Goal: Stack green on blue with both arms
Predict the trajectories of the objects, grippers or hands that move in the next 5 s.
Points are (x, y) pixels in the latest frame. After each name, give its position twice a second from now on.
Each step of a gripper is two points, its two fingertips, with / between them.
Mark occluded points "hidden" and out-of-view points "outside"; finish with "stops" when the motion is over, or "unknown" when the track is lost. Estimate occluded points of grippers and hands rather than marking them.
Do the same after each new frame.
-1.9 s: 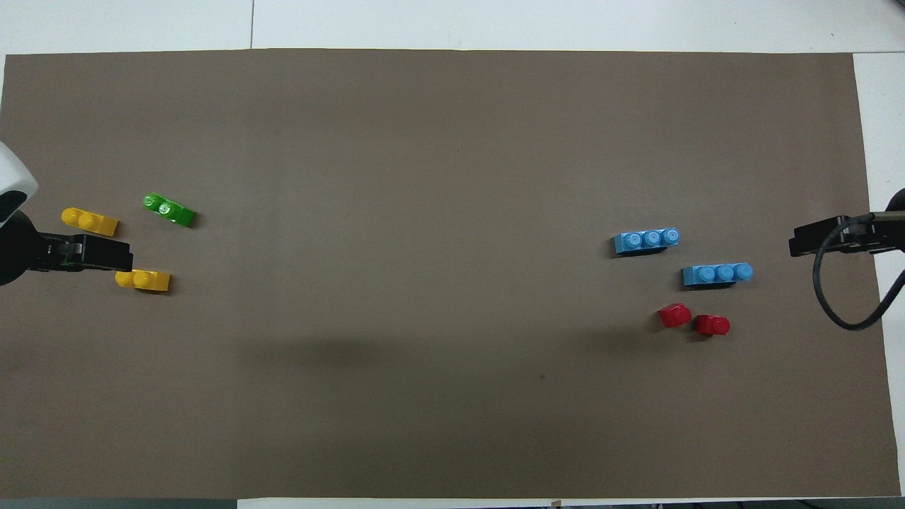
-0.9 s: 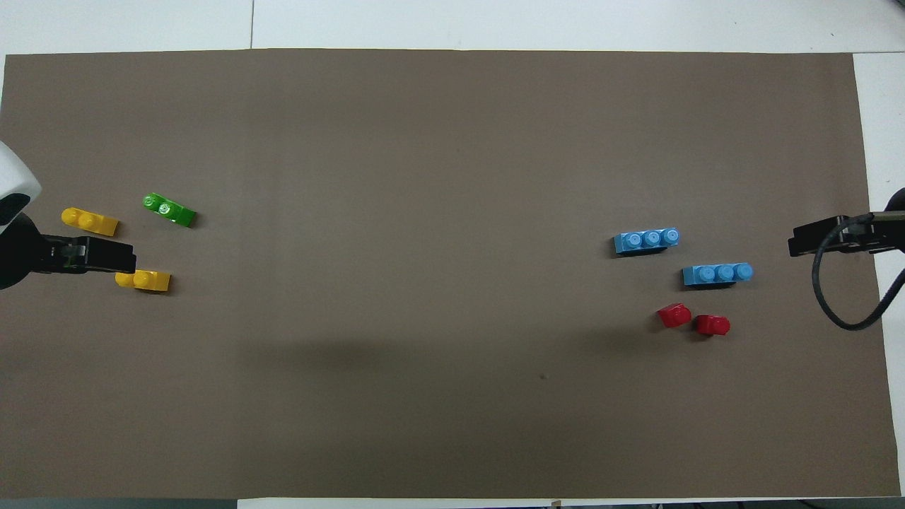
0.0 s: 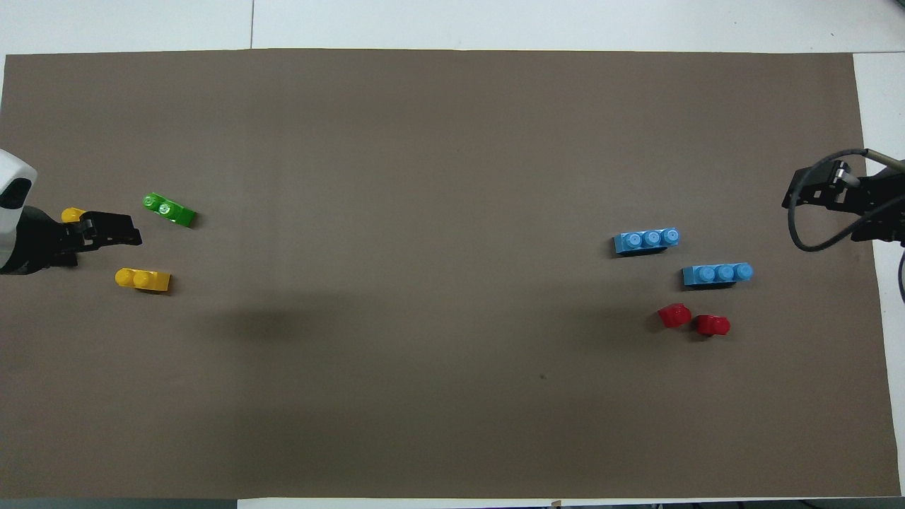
green brick: (170, 211) (170, 211) (170, 211) (170, 211) (170, 211) (170, 211) (170, 211) (170, 207) (174, 204) (175, 204) (202, 210)
blue brick: (646, 242) (646, 242) (646, 242) (646, 242) (646, 242) (646, 242) (646, 242) (646, 242) (646, 242) (647, 241) (633, 223)
robot's left gripper: (132, 237)/(71, 257) (157, 213)/(109, 243) (157, 187)/(124, 230) (160, 176)/(134, 220) (160, 176)/(138, 220) (165, 178)/(145, 223) (167, 178)/(147, 222) (165, 191)/(157, 209) (167, 189)/(160, 205) (170, 188)/(161, 205) (201, 195)/(193, 214)
robot's right gripper: (858, 230)/(791, 201) (784, 224)/(755, 165) (742, 223)/(721, 167) (714, 239)/(695, 187) (698, 240)/(685, 190) (689, 251)/(676, 201) (683, 259)/(671, 211) (673, 259)/(662, 211) (667, 260)/(658, 216) (659, 248)/(655, 228) (661, 231)/(656, 213)

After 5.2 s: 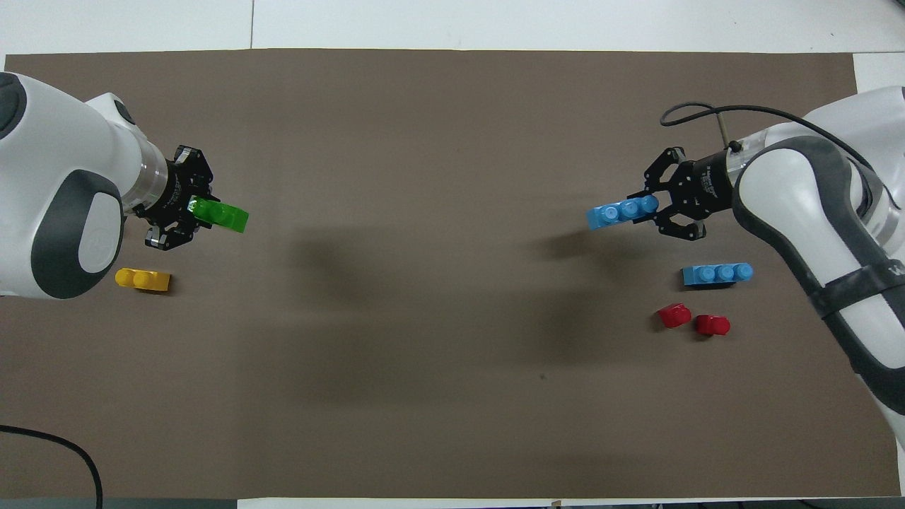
green brick: (219, 215) (254, 223) (308, 233) (367, 260) (395, 279) (410, 282) (421, 282) (426, 283) stops
blue brick: (624, 212) (536, 229) (458, 259) (436, 279) (439, 282) stops
robot's left gripper: (211, 201)/(204, 221) (251, 214)/(247, 236) (297, 224)/(299, 247) (352, 251)/(355, 273) (377, 271)/(380, 292) (395, 276)/(399, 296) (405, 273)/(409, 292) (412, 274)/(416, 293) (415, 275)/(419, 293) (417, 273)/(419, 291) (409, 267)/(412, 301)
robot's right gripper: (634, 218)/(629, 199) (530, 235)/(526, 215) (462, 272)/(461, 253) (447, 288)/(447, 269) (455, 290)/(455, 272) stops

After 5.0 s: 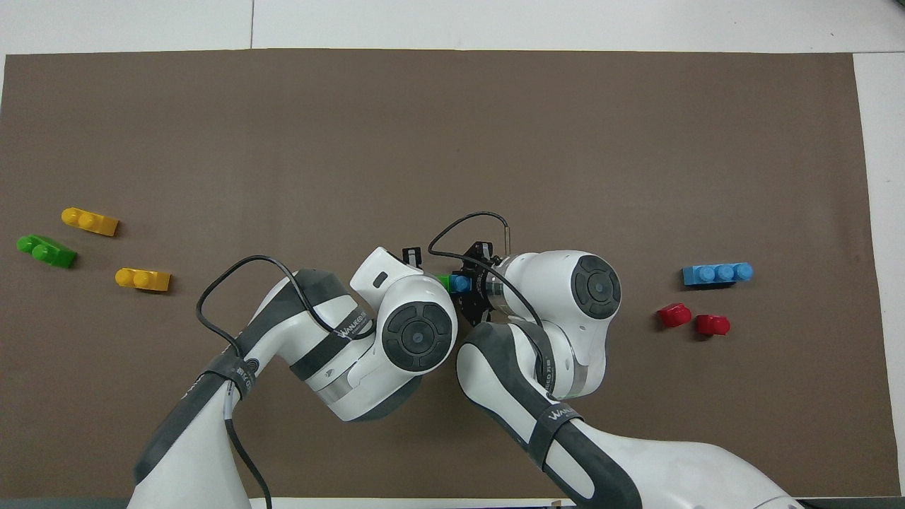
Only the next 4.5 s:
robot's left gripper: (408, 265)/(412, 303) (389, 250)/(394, 302) (349, 232)/(349, 286) (312, 216)/(308, 270) (267, 203)/(256, 259) (217, 189)/(192, 244) (174, 202)/(126, 247) (123, 238)/(51, 257) (101, 258)/(23, 262) (108, 256)/(32, 261)
robot's right gripper: (458, 294)/(459, 272) (460, 302)/(462, 261) (509, 280)/(513, 235) (569, 267)/(554, 214) (670, 250)/(627, 207) (786, 224)/(718, 208) (844, 226)/(769, 225) (855, 228)/(778, 229) stops

